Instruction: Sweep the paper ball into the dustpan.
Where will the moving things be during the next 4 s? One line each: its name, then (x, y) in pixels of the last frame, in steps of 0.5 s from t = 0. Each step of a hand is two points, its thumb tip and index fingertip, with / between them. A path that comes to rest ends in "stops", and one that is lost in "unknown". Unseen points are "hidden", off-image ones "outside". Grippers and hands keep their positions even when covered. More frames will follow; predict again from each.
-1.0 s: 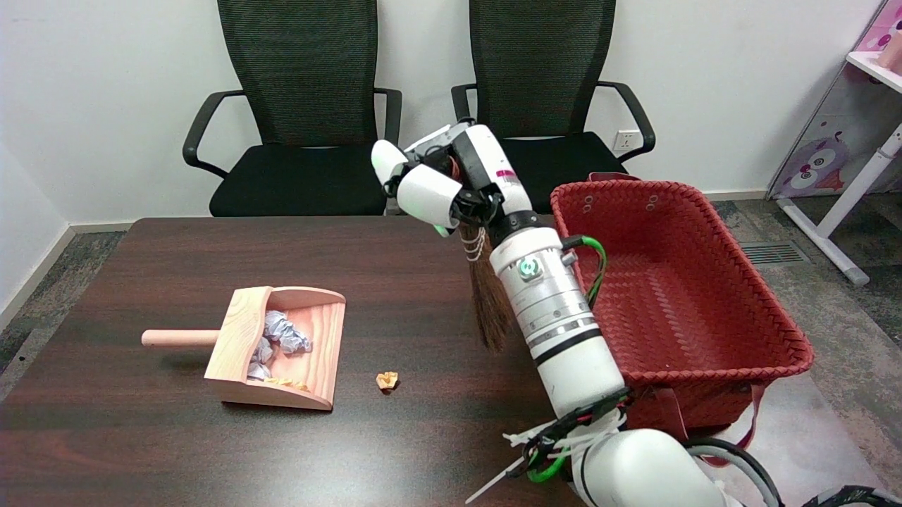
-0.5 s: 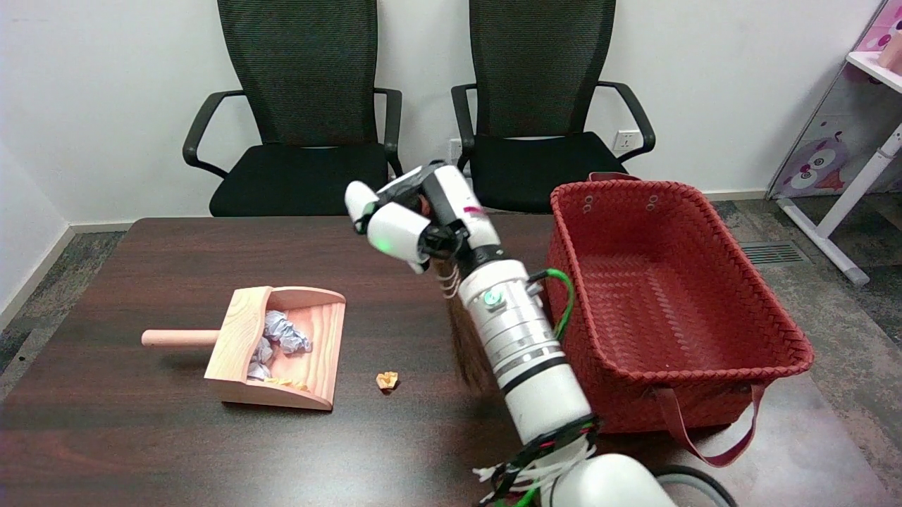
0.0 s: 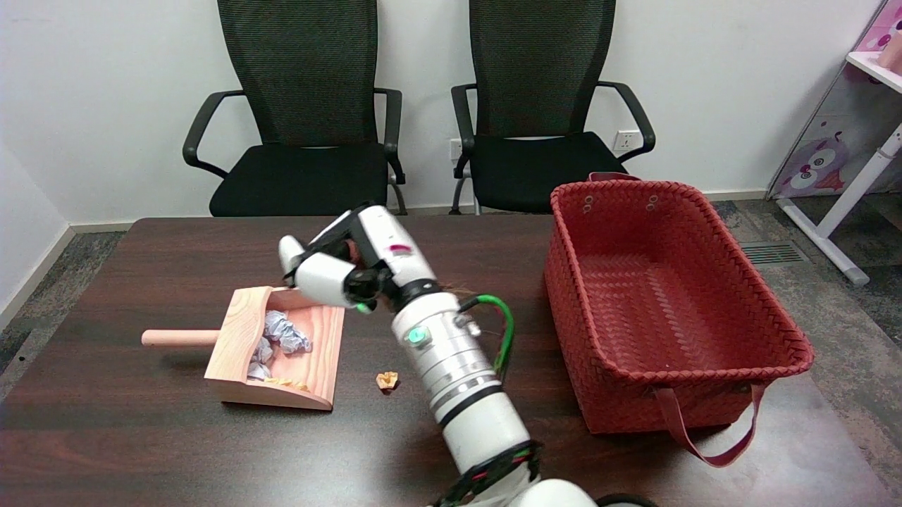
brown straw hand broom: (423, 330) (394, 341) (380, 346) (369, 349) (356, 348) (324, 352) (296, 345) (302, 299) (363, 272)
small orange paper ball: (386, 380) hidden hidden hidden hidden hidden hidden (297, 380) (297, 380)
white robot hand: (342, 259)/(327, 276) (291, 285)/(275, 303) (272, 292)/(256, 310) (273, 292)/(256, 309) (275, 284)/(258, 301) (269, 264)/(254, 283) (281, 225)/(262, 246) (325, 168)/(295, 186) (386, 153)/(359, 169)

